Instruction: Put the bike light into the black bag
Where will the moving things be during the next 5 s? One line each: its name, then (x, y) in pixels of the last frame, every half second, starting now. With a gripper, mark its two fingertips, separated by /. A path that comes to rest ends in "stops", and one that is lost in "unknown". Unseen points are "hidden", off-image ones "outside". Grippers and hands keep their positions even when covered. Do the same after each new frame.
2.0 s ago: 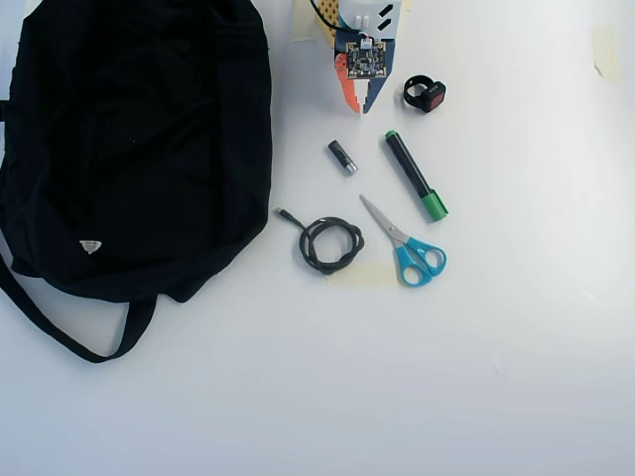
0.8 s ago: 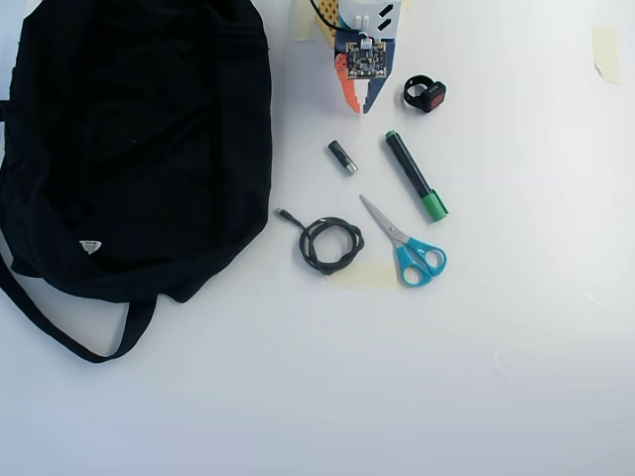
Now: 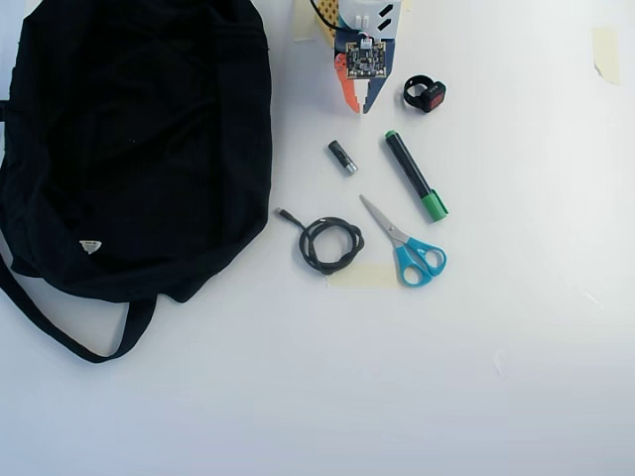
orange and blue gripper: (358, 112)/(365, 112) (362, 130)/(369, 130) (372, 158)/(380, 158) (384, 192)/(394, 192) (396, 225)/(408, 226) (386, 234)/(398, 235) (374, 218)/(384, 219) (370, 149)/(378, 149) (376, 102)/(384, 102) (386, 99)/(395, 98) (420, 88)/(426, 85)

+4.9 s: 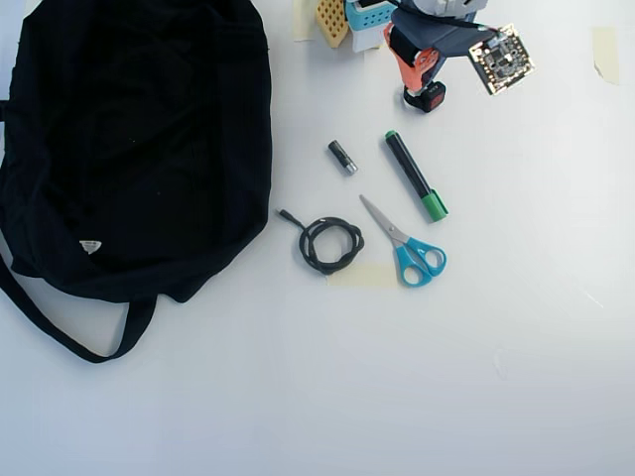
black bike light with strap: (425, 93) (425, 93) (425, 93) (425, 93) (425, 93) (425, 93) (426, 93) (429, 92) (433, 92) (441, 97) (457, 105)
orange and blue gripper: (416, 92)/(422, 90) (439, 69)/(444, 66) (423, 80)/(440, 76) (406, 92)/(436, 86) (393, 95)/(435, 91) (381, 88)/(435, 88) (375, 87)/(435, 87) (377, 94)/(435, 89) (388, 99)/(436, 91) (424, 97)/(438, 94) (439, 104)/(452, 101)

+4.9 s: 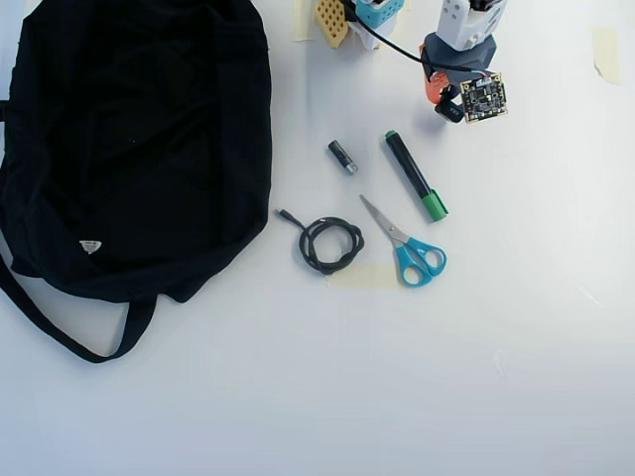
black bike light with strap: (452, 104) (476, 109) (499, 113) (364, 126) (230, 126) (124, 96) (112, 129) stops
orange and blue gripper: (436, 102)/(447, 99) (454, 110)/(469, 107) (472, 117)/(490, 114) (342, 120)/(360, 125) (216, 113)/(232, 125) (127, 73)/(138, 90) (166, 75)/(182, 99) (334, 111)/(343, 113) (355, 117)/(362, 118) stops

